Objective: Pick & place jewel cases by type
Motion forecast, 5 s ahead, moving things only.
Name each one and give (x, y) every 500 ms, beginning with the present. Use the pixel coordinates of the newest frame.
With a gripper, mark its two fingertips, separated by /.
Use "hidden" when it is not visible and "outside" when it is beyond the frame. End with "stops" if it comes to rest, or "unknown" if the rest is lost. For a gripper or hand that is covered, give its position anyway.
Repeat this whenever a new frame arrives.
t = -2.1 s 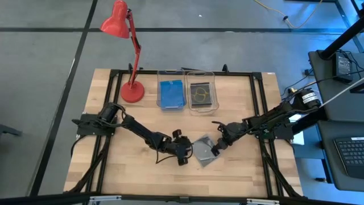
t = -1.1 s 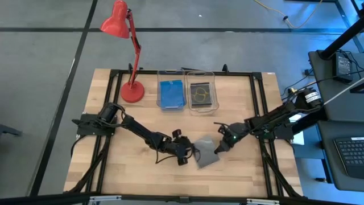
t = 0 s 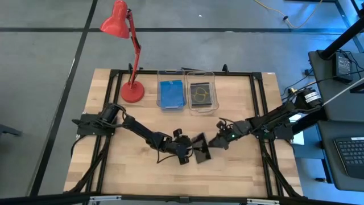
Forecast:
black jewel case: (201, 149) (202, 149) (203, 150) (204, 151) (204, 152) (201, 150) (192, 125) (196, 94) (204, 88) (198, 93) (199, 95)
robot's left gripper: (191, 143)/(193, 148) (191, 144)/(193, 149) (191, 144)/(193, 149) (191, 144)/(193, 150) (189, 146)/(191, 155) (179, 139)/(181, 149) (175, 125)/(177, 135) (172, 120)/(174, 130) (172, 116)/(174, 126) stops
robot's right gripper: (208, 146)/(208, 144) (203, 149)/(204, 147) (203, 149)/(204, 147) (204, 149)/(205, 148) (206, 150)/(207, 149) (204, 148)/(204, 148) (193, 126)/(193, 126) (200, 86)/(200, 86) (205, 89)/(205, 89) (199, 91)/(200, 91) (198, 91)/(201, 90)

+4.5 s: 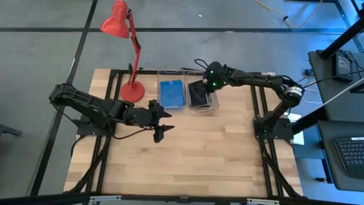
robot's left gripper: (172, 116)/(174, 126) (172, 116)/(174, 126) (171, 114)/(173, 124) (160, 103)/(160, 110) (146, 101)/(148, 107) (143, 99)/(145, 104) (140, 96)/(143, 101) stops
robot's right gripper: (199, 91)/(200, 91) (198, 91)/(201, 90) (204, 80)/(208, 78) (204, 104)/(206, 99) (216, 121)/(216, 116) (225, 119)/(224, 114) (230, 117)/(230, 111) stops

